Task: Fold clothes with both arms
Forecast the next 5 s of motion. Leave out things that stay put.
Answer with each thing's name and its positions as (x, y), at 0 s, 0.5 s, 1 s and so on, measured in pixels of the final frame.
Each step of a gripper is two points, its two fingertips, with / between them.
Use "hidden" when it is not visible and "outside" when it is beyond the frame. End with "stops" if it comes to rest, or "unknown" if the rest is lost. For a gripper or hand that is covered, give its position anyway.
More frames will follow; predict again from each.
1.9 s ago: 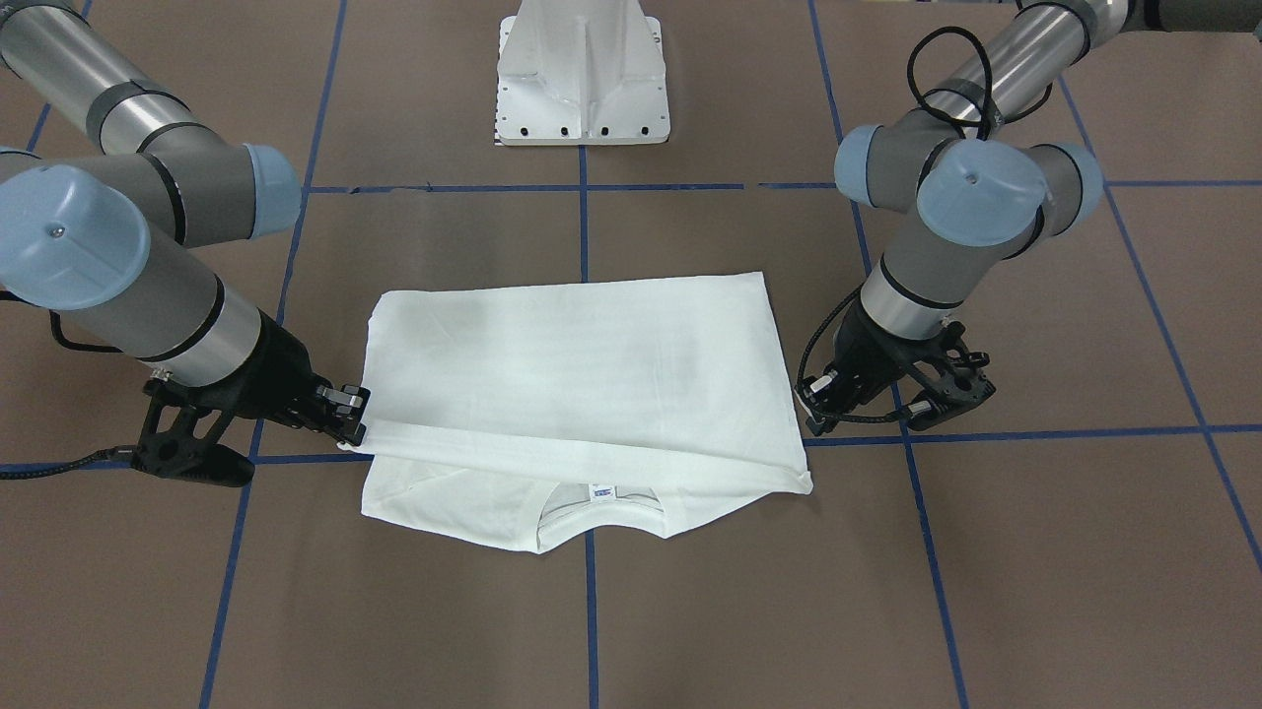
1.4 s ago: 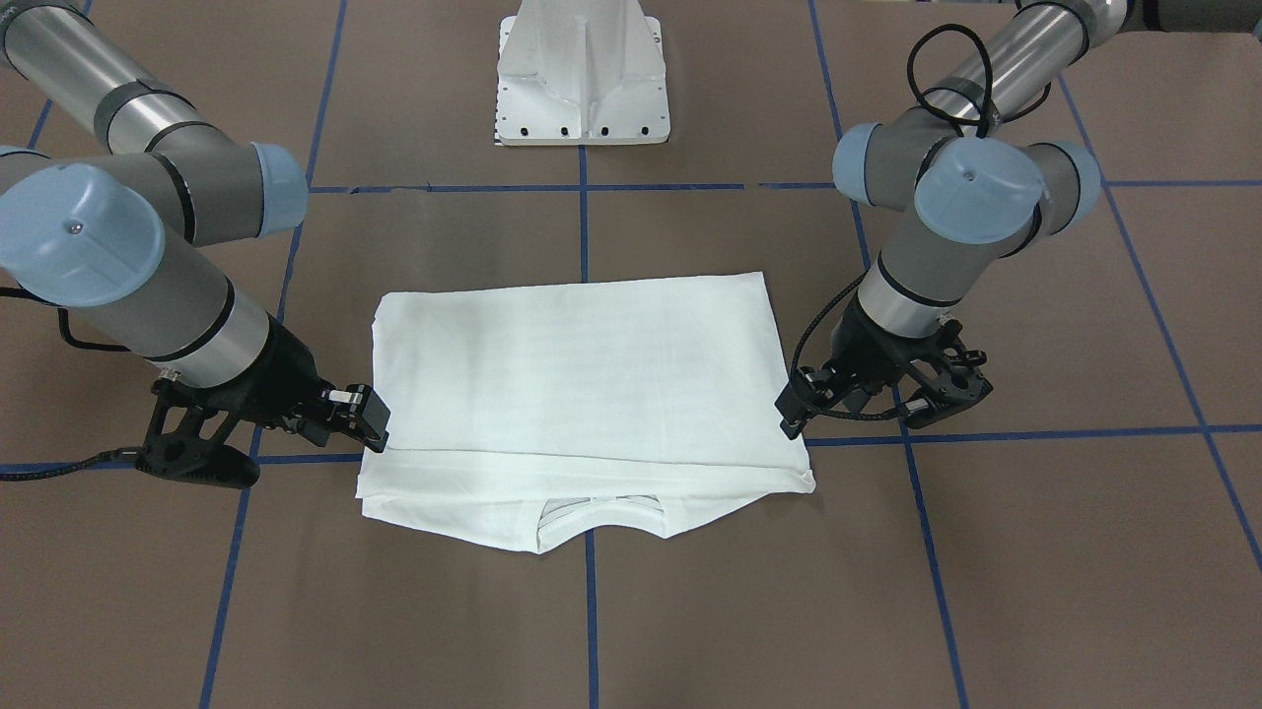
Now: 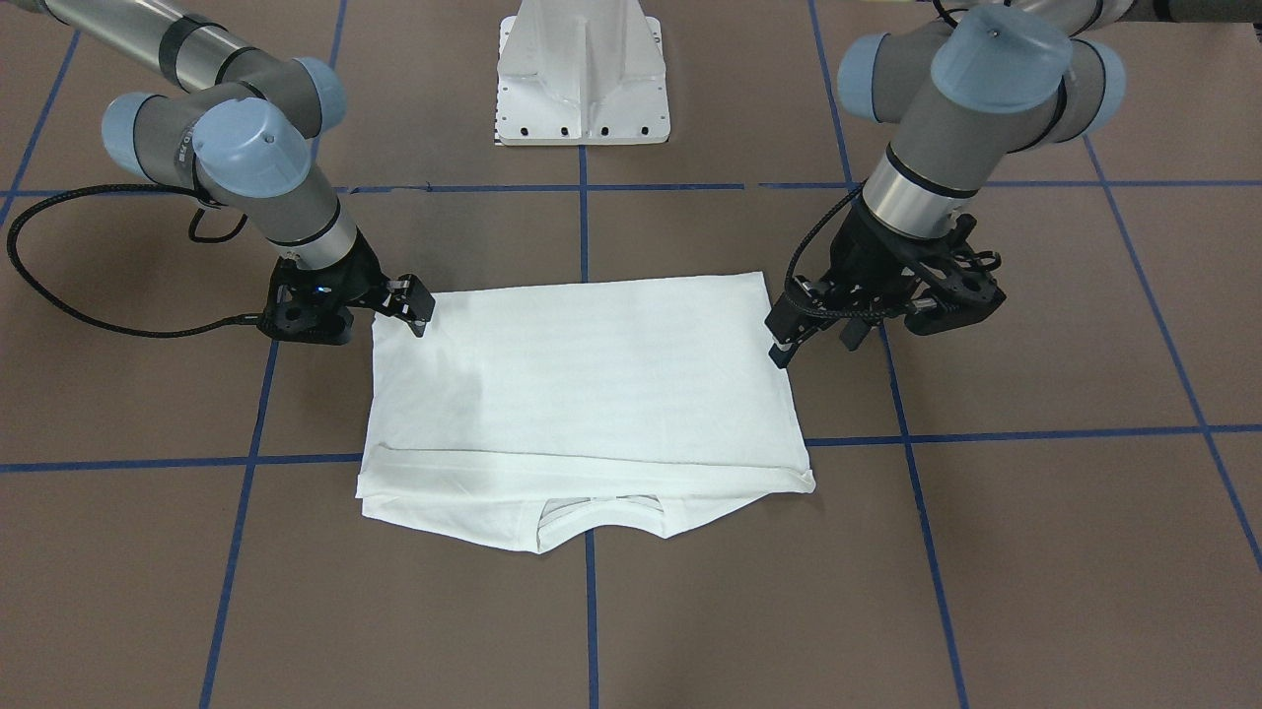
white T-shirt: (584, 408) (584, 408) (584, 408) (584, 408) (507, 368) (433, 326) (389, 260) stops
robot's left gripper: (843, 347)/(778, 362) (841, 343)/(776, 357) (841, 342)/(775, 356) (843, 344)/(777, 358) (842, 343)/(776, 357) (842, 344)/(776, 358) (838, 340)/(771, 352) (808, 326)/(740, 335) (711, 263)/(650, 275) (633, 213)/(579, 231) (618, 229)/(566, 248)
robot's right gripper: (420, 331)/(353, 326) (422, 319)/(359, 314) (412, 317)/(382, 315) (389, 319)/(387, 319) (310, 290)/(309, 290) (270, 191)/(269, 191) (294, 84)/(292, 84) (340, 81)/(299, 84) (354, 136)/(290, 145) (343, 157)/(276, 172) (344, 162)/(277, 176)

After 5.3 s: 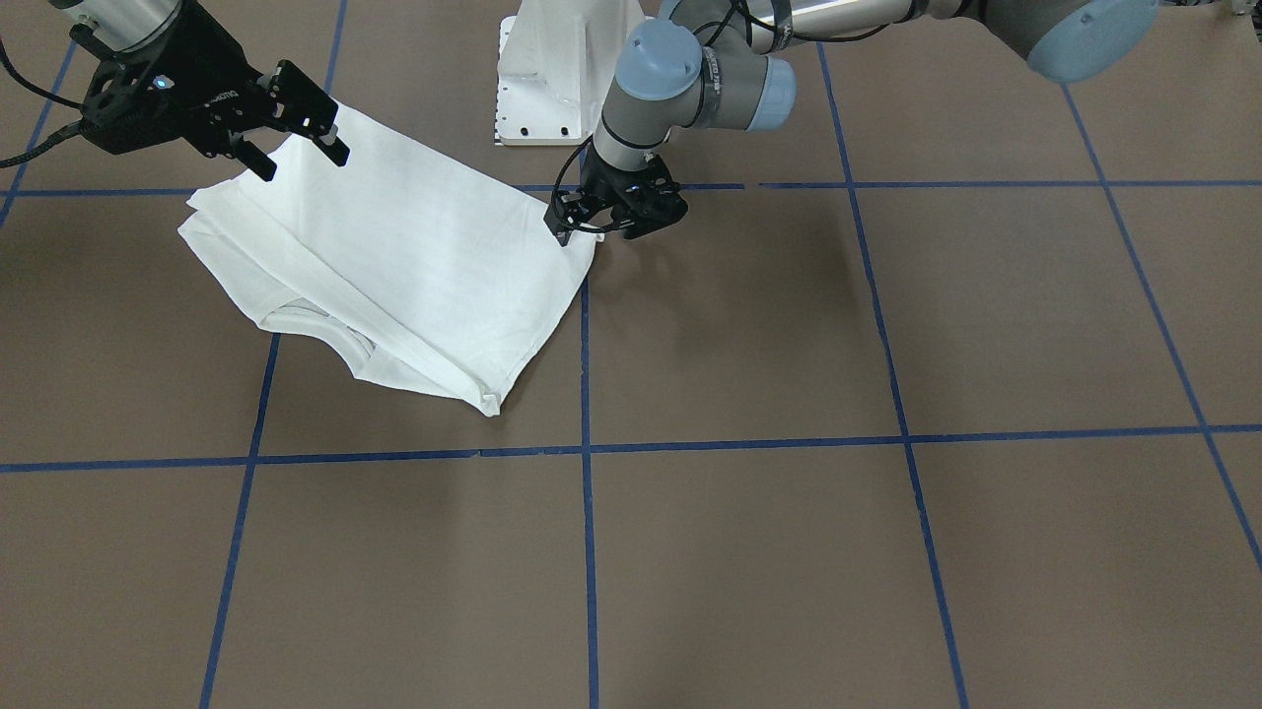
white T-shirt: (388, 258) (390, 260) (392, 263) (432, 293) (506, 348) (557, 391) (566, 411) (574, 427) stops
robot's left gripper: (612, 223)/(562, 240) (598, 226)/(569, 236) (579, 233)/(579, 233) (611, 279)/(610, 280) (696, 385)/(696, 385) (707, 498)/(707, 498) (692, 564)/(691, 564) (748, 574)/(700, 584) (815, 495)/(750, 503) (844, 355)/(777, 352) (856, 281)/(790, 273)
robot's right gripper: (344, 162)/(277, 176) (344, 162)/(277, 176) (342, 162)/(275, 175) (342, 164)/(274, 177) (345, 184)/(277, 196) (355, 200)/(287, 211) (355, 207)/(286, 217) (362, 217)/(294, 225) (428, 248)/(353, 248) (498, 325)/(422, 321) (532, 366)/(459, 361)

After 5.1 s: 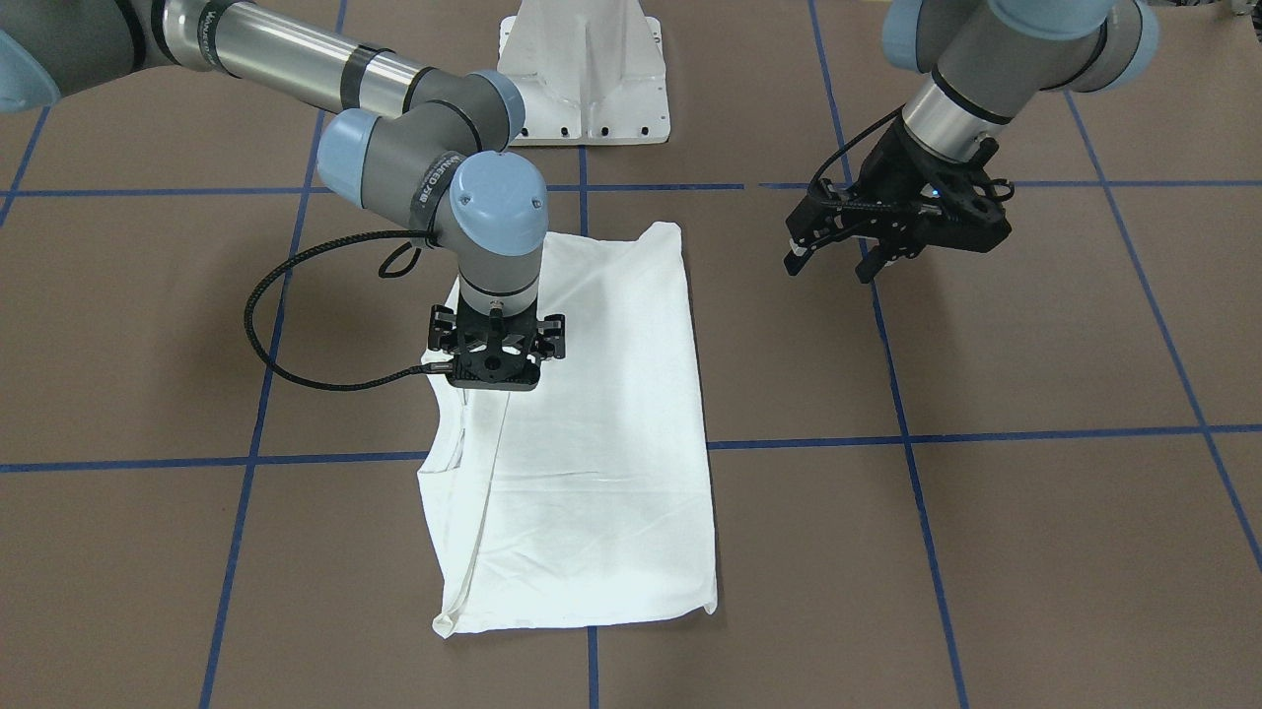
robot's right gripper: (533, 365)/(461, 361) (532, 355)/(463, 352) (519, 353)/(451, 349) (509, 349)/(441, 345) (479, 347)/(411, 343) (405, 334)/(333, 333) (417, 312)/(343, 314) (486, 259)/(418, 270) (512, 239)/(450, 252) (527, 248)/(467, 261) (519, 257)/(460, 270)

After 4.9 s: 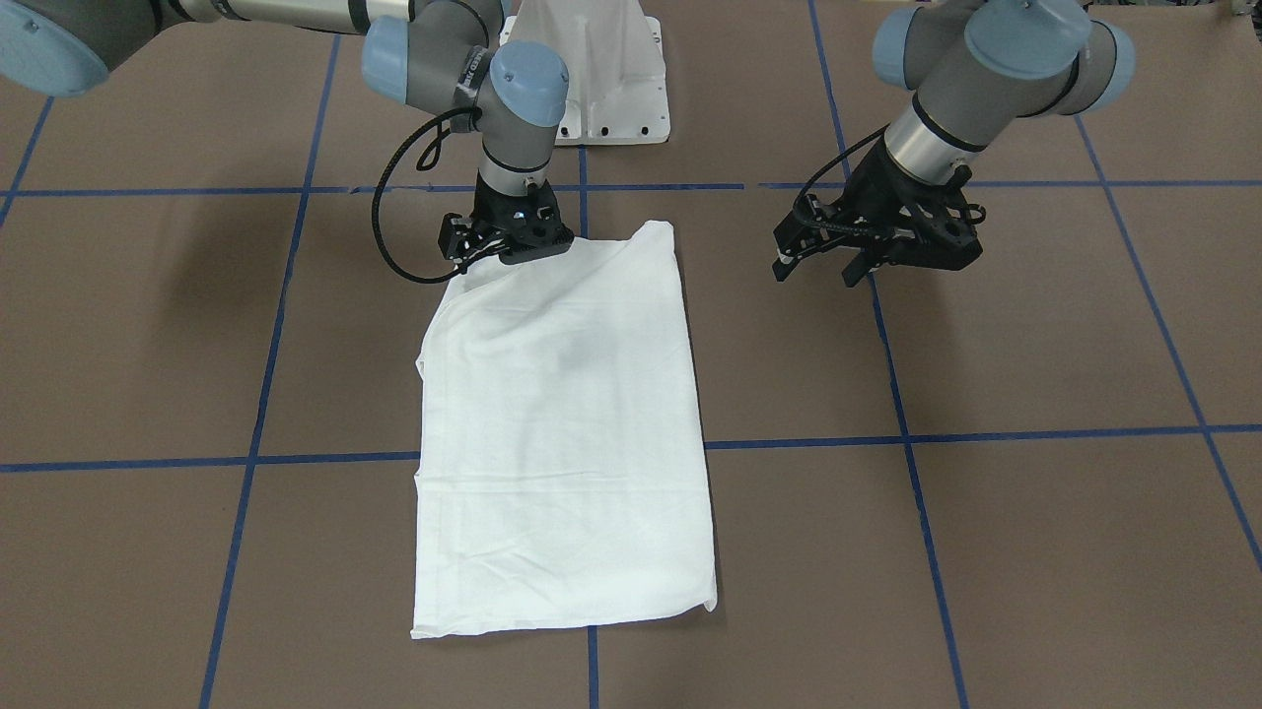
robot's left gripper: (843, 283)/(778, 276) (840, 284)/(776, 277) (839, 283)/(775, 277) (798, 267)/(736, 263) (708, 246)/(651, 250) (684, 261)/(630, 266) (674, 245)/(622, 251) (665, 235)/(622, 241) (665, 229)/(627, 235) (666, 232)/(630, 238) (655, 235)/(638, 238)
robot's right gripper: (523, 256)/(464, 270) (498, 249)/(437, 260) (458, 234)/(395, 244) (473, 223)/(405, 234) (494, 215)/(422, 229) stops

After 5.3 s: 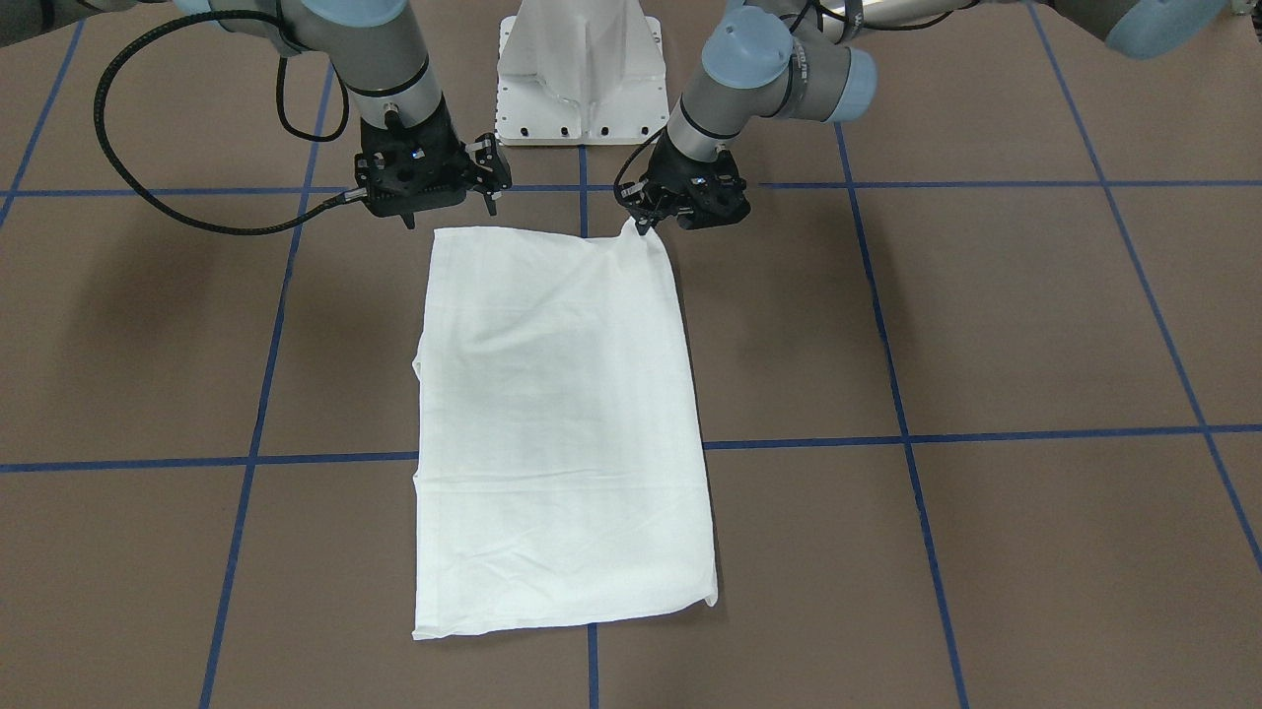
white T-shirt: (560, 427) (560, 426) (560, 425) (560, 425) (560, 425) (560, 425) (560, 425) (559, 424) (558, 421) (558, 418) (565, 361)
robot's left gripper: (642, 231)/(641, 231) (635, 219)/(634, 219) (635, 219)/(634, 219) (634, 220)/(633, 220) (634, 220)/(632, 220) (634, 220)/(632, 220) (634, 220)/(632, 220) (634, 220)/(632, 220) (634, 221)/(633, 221) (633, 218)/(632, 218) (632, 183)/(631, 183)
robot's right gripper: (490, 211)/(416, 224) (503, 216)/(433, 209) (501, 233)/(441, 209) (490, 242)/(432, 215) (491, 245)/(437, 220) (492, 248)/(438, 223) (491, 249)/(438, 223) (486, 248)/(446, 229) (474, 241)/(470, 239) (489, 241)/(485, 239) (487, 210)/(482, 208)

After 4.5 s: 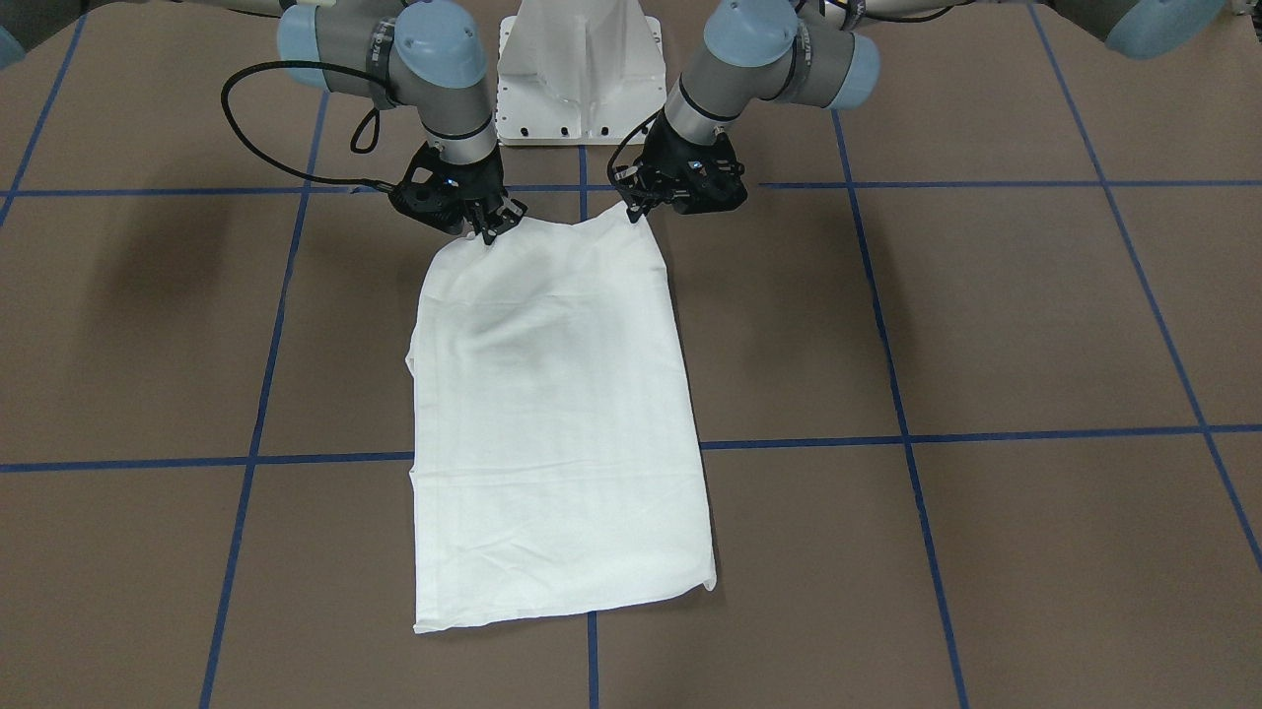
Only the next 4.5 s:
white T-shirt: (558, 418) (565, 359) (572, 301) (579, 293) (586, 328) (592, 360) (593, 361) (594, 363) stops
robot's left gripper: (633, 218)/(632, 218) (632, 180)/(631, 180) (628, 84)/(627, 84) (640, 98)/(638, 98) (686, 201)/(684, 201) (700, 295)/(699, 295) (710, 346)/(708, 346) (717, 355)/(709, 358) (759, 361)/(714, 379) (859, 353)/(799, 365)
robot's right gripper: (489, 240)/(485, 238) (486, 208)/(482, 206) (472, 125)/(468, 124) (491, 157)/(486, 156) (486, 253)/(481, 252) (504, 338)/(499, 336) (513, 371)/(508, 369) (519, 374)/(506, 368) (519, 393)/(467, 367) (466, 407)/(394, 384)

